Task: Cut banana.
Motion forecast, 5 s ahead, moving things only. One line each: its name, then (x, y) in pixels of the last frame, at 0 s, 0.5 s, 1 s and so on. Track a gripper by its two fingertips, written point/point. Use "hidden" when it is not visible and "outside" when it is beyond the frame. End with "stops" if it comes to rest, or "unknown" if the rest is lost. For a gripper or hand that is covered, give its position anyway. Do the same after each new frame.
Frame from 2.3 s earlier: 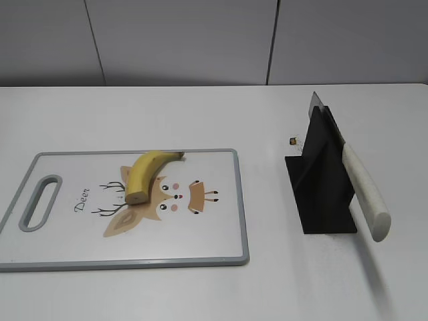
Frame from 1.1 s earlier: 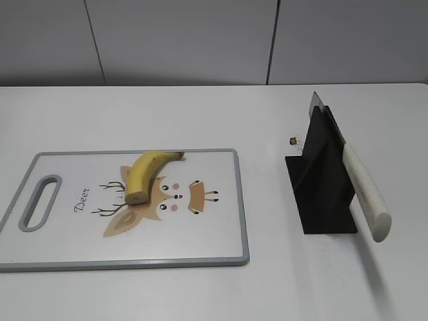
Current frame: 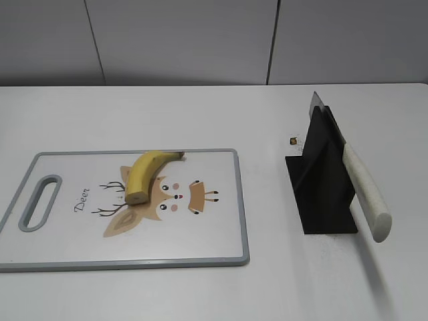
white-handled knife: (352, 167) (352, 167) (352, 167) (352, 167) (352, 167) (354, 168) (363, 162) (374, 135) (370, 92) (322, 45) (259, 46)
robot's right gripper: outside outside (380, 196)/outside (347, 196)/(401, 197) (347, 215)/(375, 215) (355, 216)/(369, 217) (368, 203)/(383, 203) (377, 177)/(393, 178) (385, 123)/(401, 123) (364, 63)/(375, 57) (312, 70)/(317, 62)

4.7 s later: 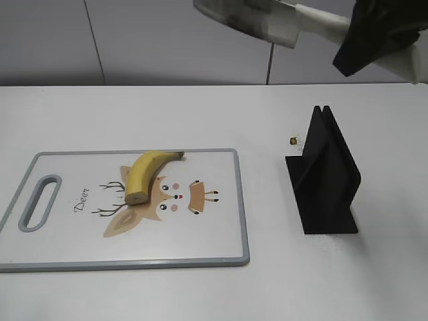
white-handled knife: (304, 28) (234, 56) (199, 107) (167, 111) (165, 116) (162, 120) (164, 140) (167, 164) (167, 173) (168, 175) (169, 180)
robot's left gripper: outside outside (41, 62)/(41, 101) (67, 93)/(63, 128) (78, 106)/(79, 129) (75, 127)/(75, 129) (89, 164)/(89, 165) (91, 176)/(91, 177) (94, 183)/(94, 184) (96, 190)/(96, 191) (102, 192)/(102, 192)
robot's right gripper: (344, 66)/(352, 59) (293, 83)/(296, 75) (265, 120)/(266, 112) (229, 119)/(229, 110) (229, 121)/(229, 112) (225, 124)/(225, 115) (233, 159)/(232, 151) (228, 168)/(228, 159) (228, 178)/(228, 169) (227, 177)/(227, 167) (226, 183)/(226, 173)

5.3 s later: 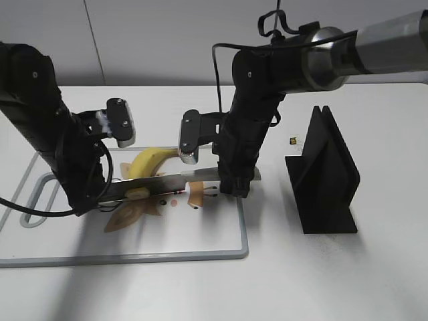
white-handled knife: (169, 183) (169, 183) (163, 160) (157, 131) (166, 119) (209, 117) (267, 109) (314, 105) (343, 109) (371, 112) (362, 132)
robot's left gripper: (103, 197)/(103, 197) (104, 196)/(104, 196) (95, 177)/(95, 177) (71, 131)/(71, 131) (53, 72)/(63, 119) outside outside outside outside stops
robot's right gripper: (227, 191)/(227, 182) (227, 188)/(227, 178) (226, 169)/(227, 159) (228, 130)/(228, 120) (234, 127)/(233, 118) (250, 126)/(253, 117) (280, 141)/(289, 136) (366, 117)/(381, 115) (389, 138)/(405, 138) (377, 146)/(393, 147) (364, 163)/(379, 164)

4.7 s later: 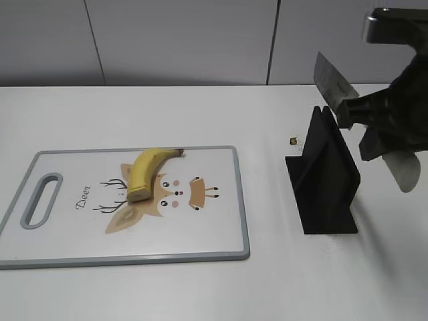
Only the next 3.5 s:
white-handled knife: (366, 122) (359, 140) (352, 158) (350, 164) stops
robot's right gripper: (370, 153)/(385, 154) (358, 175)/(373, 175) (343, 181)/(380, 182) (352, 173)/(409, 163) outside outside outside outside

